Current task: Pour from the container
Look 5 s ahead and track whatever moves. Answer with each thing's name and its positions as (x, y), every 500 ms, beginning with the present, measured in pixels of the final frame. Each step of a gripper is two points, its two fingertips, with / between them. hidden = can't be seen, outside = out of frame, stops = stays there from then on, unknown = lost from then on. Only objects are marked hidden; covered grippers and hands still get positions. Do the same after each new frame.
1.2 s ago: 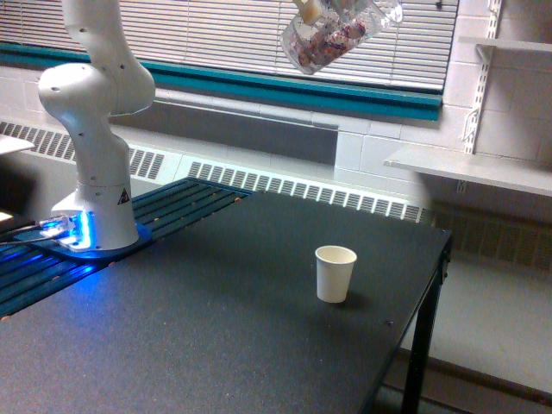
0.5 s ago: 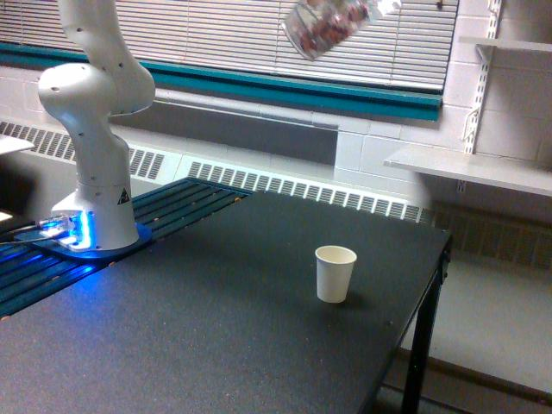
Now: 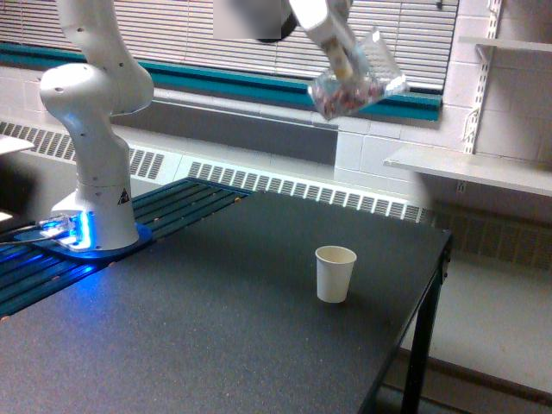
clear plastic container: (358, 78) (333, 127) (312, 170) (305, 199) (303, 217) (314, 218) (314, 219) (311, 221) (306, 224) (301, 228) (307, 228)
small red and white pieces: (349, 98) (323, 145) (302, 187) (295, 214) (292, 231) (301, 231) (301, 231) (297, 232) (292, 235) (287, 238) (291, 236)
gripper: (354, 86)/(356, 87) (331, 132)/(333, 133) (309, 177)/(310, 178) (304, 202)/(305, 203) (300, 222)/(300, 222) (311, 223)/(311, 223) (314, 222)/(314, 223) (310, 222)/(310, 223) (304, 226)/(304, 227) (296, 231)/(296, 232) (304, 230)/(303, 231)

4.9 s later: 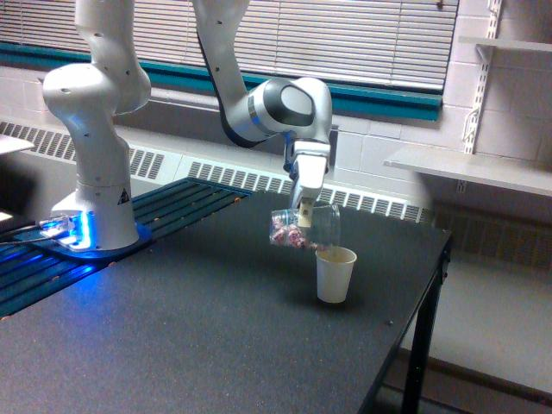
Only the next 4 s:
clear plastic container: (306, 228) (308, 228) (310, 227) (311, 226) (312, 227) (311, 229) (311, 229) (312, 220) (313, 211)
small red and white pieces: (291, 236) (292, 236) (293, 235) (294, 233) (305, 238) (321, 249) (335, 258) hidden hidden

